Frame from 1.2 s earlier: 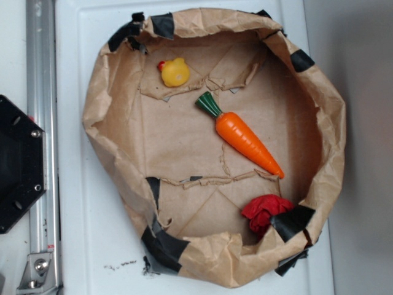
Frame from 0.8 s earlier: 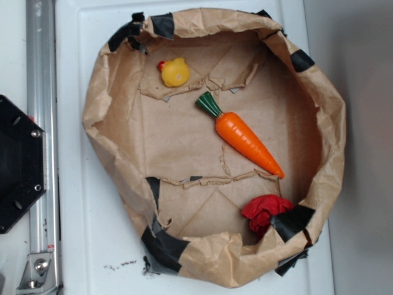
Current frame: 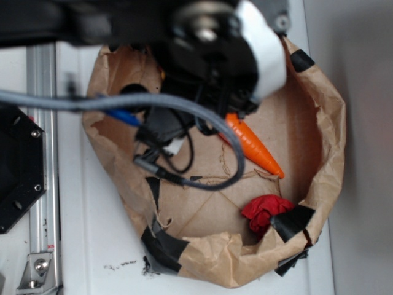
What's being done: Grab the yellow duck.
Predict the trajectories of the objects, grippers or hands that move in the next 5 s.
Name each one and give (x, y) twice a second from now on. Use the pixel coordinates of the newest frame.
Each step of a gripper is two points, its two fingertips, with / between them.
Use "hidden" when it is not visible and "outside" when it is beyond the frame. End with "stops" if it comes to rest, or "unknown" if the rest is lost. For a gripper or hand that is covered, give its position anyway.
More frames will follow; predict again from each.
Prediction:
black robot gripper: (212, 114)/(227, 71) (197, 118)/(207, 71) (177, 112)/(186, 66) (171, 99)/(178, 53) (164, 96)/(170, 50) (158, 93)/(162, 47) (163, 91)/(168, 46) (169, 90)/(176, 48) (171, 88)/(180, 56) (172, 85)/(180, 61) (183, 81)/(189, 59)

